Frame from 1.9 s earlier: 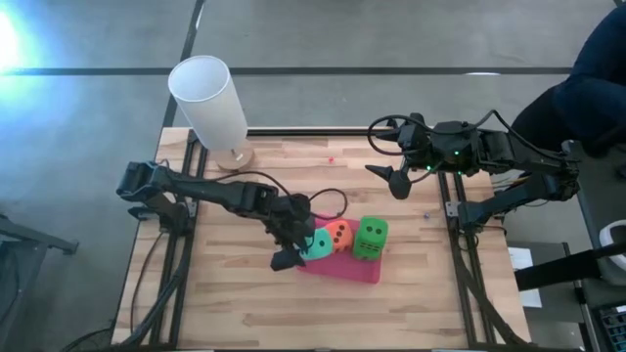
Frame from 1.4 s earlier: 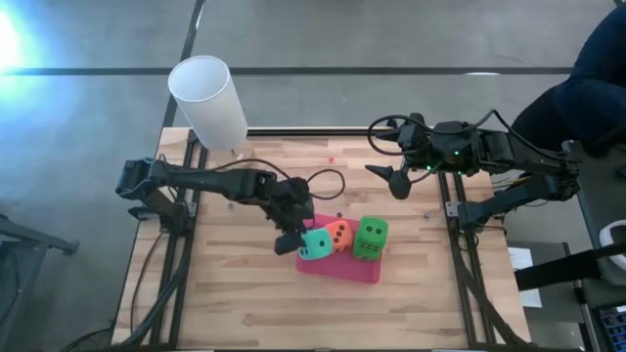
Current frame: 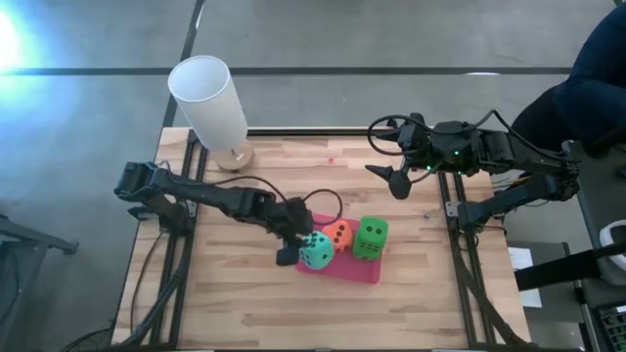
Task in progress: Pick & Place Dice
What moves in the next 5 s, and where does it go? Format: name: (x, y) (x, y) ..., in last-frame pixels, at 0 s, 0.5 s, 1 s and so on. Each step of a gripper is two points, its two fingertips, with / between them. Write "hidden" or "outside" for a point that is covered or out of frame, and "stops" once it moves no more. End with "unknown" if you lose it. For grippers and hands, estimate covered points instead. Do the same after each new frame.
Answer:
robot's left gripper: (308, 236)/(307, 246) (310, 245)/(309, 256) (314, 243)/(313, 252) (300, 219)/(300, 228) (283, 194)/(285, 201) (279, 175)/(282, 182) (282, 162)/(286, 168) (282, 161)/(286, 166) (281, 159)/(285, 164) stops
robot's right gripper: (367, 166)/(376, 138) (367, 166)/(376, 138) (367, 166)/(376, 138) (367, 166)/(376, 138) (367, 166)/(376, 138) (368, 155)/(381, 128) (377, 141)/(395, 120) (376, 143)/(394, 122) (375, 146)/(392, 125) (370, 149)/(387, 128) (380, 158)/(393, 142)

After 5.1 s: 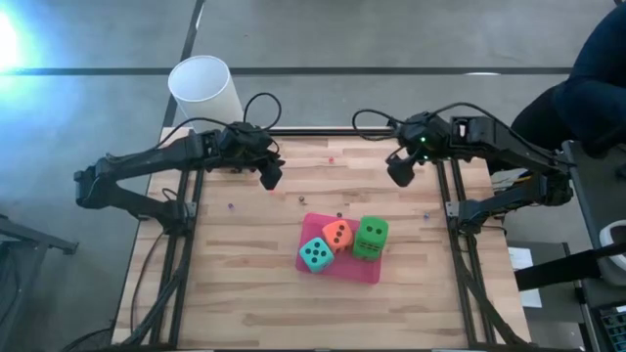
robot's right gripper: (387, 162)/(398, 146) (403, 184)/(413, 171) (416, 207)/(425, 197) (419, 217)/(429, 208) (417, 219)/(427, 211) (423, 222)/(432, 214) (424, 220)/(428, 216) (425, 218)/(427, 216) (412, 205)/(414, 203) (399, 182)/(401, 181) (385, 166)/(387, 164)

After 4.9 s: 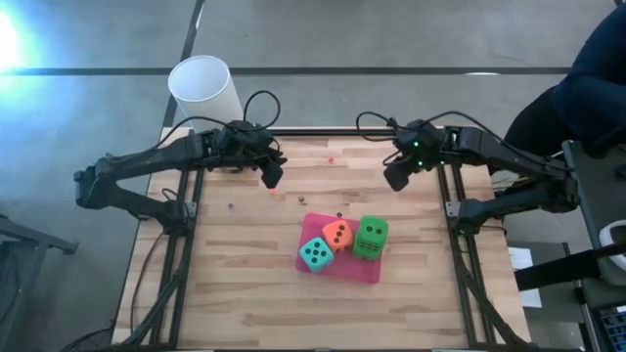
tiny blue-gray die: hidden hidden (367, 195) (372, 220) (377, 245) (374, 258) (369, 267) (366, 269) (364, 268) hidden (341, 272)
robot's right gripper: (389, 167)/(391, 165) (371, 174)/(372, 172) (367, 195)/(367, 192) (372, 230)/(371, 226) (379, 252)/(378, 248) (381, 262)/(380, 259) (372, 271)/(371, 268) (368, 274)/(366, 270) (367, 277)/(363, 267) (369, 272)/(366, 262) (365, 271)/(363, 262)

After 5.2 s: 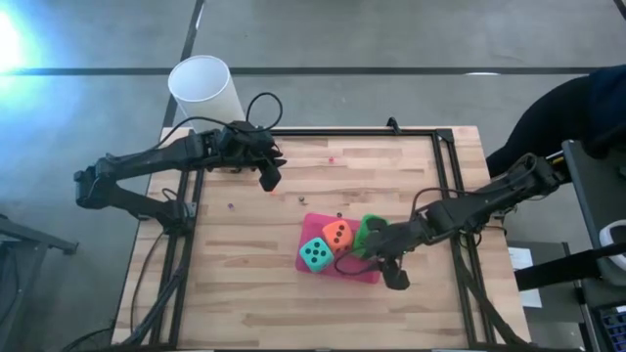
robot's left gripper: (282, 155)/(286, 161) (281, 156)/(285, 163) (259, 174)/(263, 180) (239, 199)/(245, 203) (230, 204)/(236, 208) (227, 203)/(232, 207) (225, 207)/(230, 210) (224, 209)/(230, 211) (224, 210)/(229, 211) (226, 210)/(228, 211) (258, 184)/(260, 185)
robot's right gripper: (365, 270)/(362, 262) (369, 266)/(367, 258) (378, 248)/(376, 240) (384, 217)/(383, 208) stops

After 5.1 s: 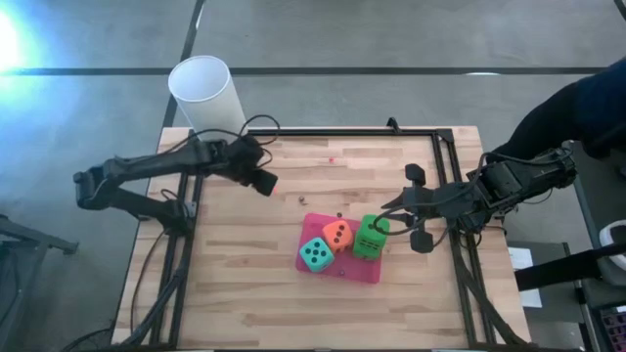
robot's left gripper: (266, 181)/(268, 182) (299, 200)/(300, 203) (307, 217)/(308, 220) (313, 224)/(313, 228) (311, 220)/(311, 230) (310, 214)/(310, 226) (284, 190)/(285, 201) (269, 187)/(271, 195) (273, 186)/(275, 193) (278, 180)/(280, 186) (280, 179)/(283, 184)

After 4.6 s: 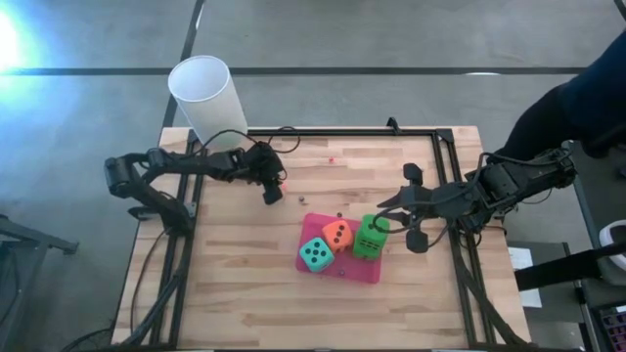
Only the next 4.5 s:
robot's left gripper: (280, 178)/(283, 184) (280, 179)/(284, 184) (282, 180)/(286, 185) (282, 179)/(285, 184) (282, 181)/(285, 187) (282, 182)/(285, 187) (284, 186)/(285, 189) (284, 184)/(285, 186) (300, 206)/(300, 209) (308, 223)/(308, 225)

